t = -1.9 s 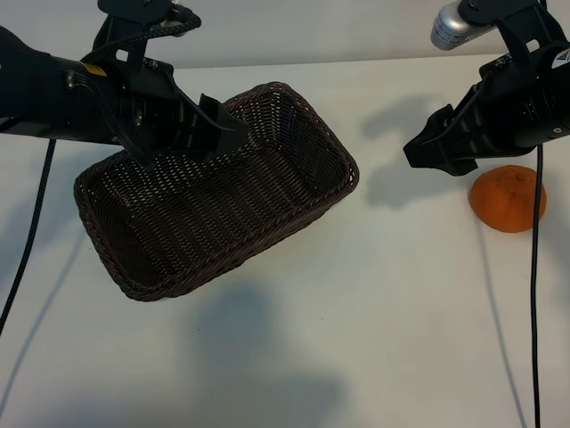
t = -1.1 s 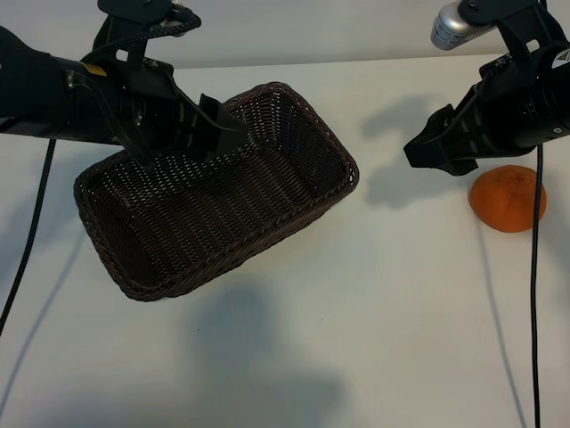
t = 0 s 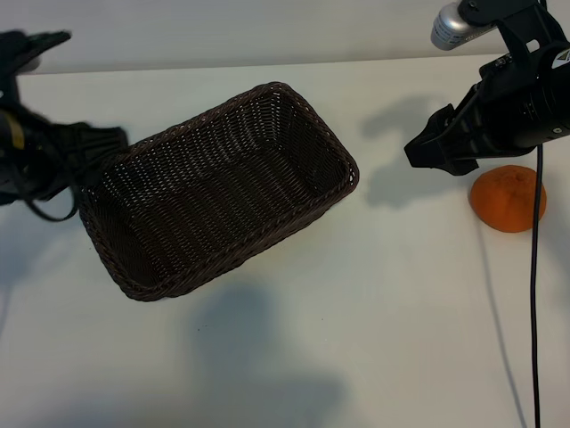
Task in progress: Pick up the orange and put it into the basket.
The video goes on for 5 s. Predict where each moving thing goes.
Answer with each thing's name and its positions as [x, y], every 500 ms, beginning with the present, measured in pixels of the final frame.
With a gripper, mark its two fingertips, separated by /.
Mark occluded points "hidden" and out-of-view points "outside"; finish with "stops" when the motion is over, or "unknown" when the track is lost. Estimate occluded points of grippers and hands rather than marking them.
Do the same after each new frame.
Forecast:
dark brown wicker basket: [216, 191] [216, 191] [216, 191] [217, 192] [214, 210] [210, 228] [221, 231] [218, 181] [227, 164] [256, 156] [286, 148]
robot's left gripper: [42, 179]/[95, 167] [50, 226]/[98, 206] [87, 251]/[129, 230] [122, 255]/[158, 237] [132, 245]/[159, 231] [97, 208]/[124, 192] [115, 195]/[139, 179] [100, 145]/[117, 127] [114, 154]/[129, 134] [149, 108]/[165, 89] [184, 128]/[199, 109]

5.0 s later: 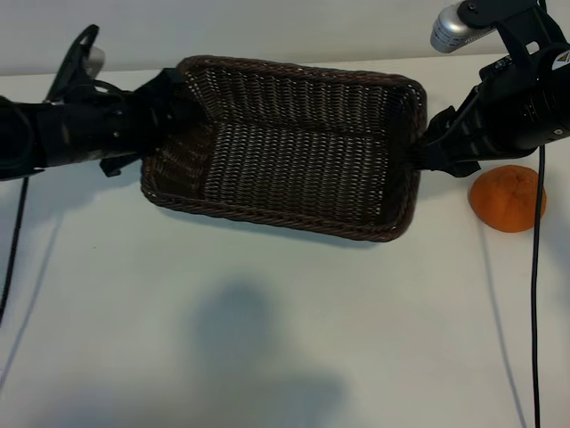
dark brown wicker basket: [286, 148] [295, 148] [293, 162] [293, 169] [305, 178] [318, 173] [317, 175] stops
robot's left gripper: [184, 128]/[199, 109] [191, 120]/[206, 100] [192, 156]/[208, 136] [191, 158]/[207, 138] [201, 163]/[225, 132] [192, 125]/[217, 98] [178, 130]/[208, 107] [53, 152]/[90, 135] outside/[33, 133] outside/[4, 114] outside

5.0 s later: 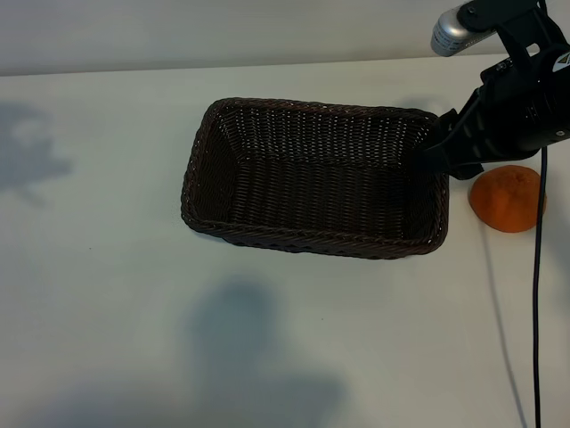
robot's left gripper: outside outside/[35, 64] outside outside outside outside outside outside outside outside outside
robot's right gripper: [419, 159]/[458, 139] [419, 160]/[458, 139] [419, 160]/[458, 140] [419, 160]/[458, 140] [419, 160]/[458, 140] [419, 160]/[458, 140] [419, 160]/[458, 140] [419, 160]/[458, 140] [419, 160]/[458, 140] [421, 161]/[459, 140] [476, 148]/[527, 121]

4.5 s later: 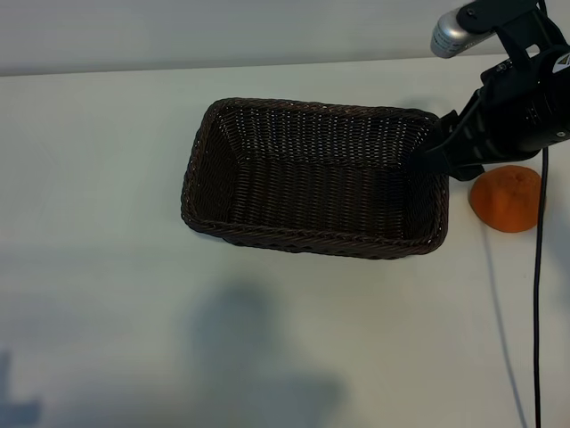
orange: [508, 198] [508, 198] [508, 198] [508, 198] [508, 198] [508, 196] [520, 158] [540, 98] [433, 127] [385, 152] [375, 173]
robot's right gripper: [422, 161]/[460, 140] [478, 147]/[529, 120] [484, 156]/[538, 133] [502, 165]/[557, 151] [488, 193]/[537, 181] [502, 193]/[510, 191] [525, 147]/[532, 145] [543, 88]/[551, 87] [413, 118]/[420, 115] [382, 140]/[389, 137] [373, 171]/[379, 169]

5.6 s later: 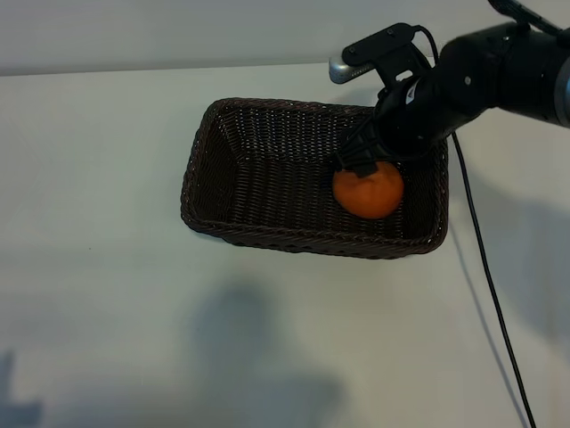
robot's right gripper: [348, 163]/[393, 142] [389, 70]/[445, 47] outside outside outside outside outside outside outside outside outside

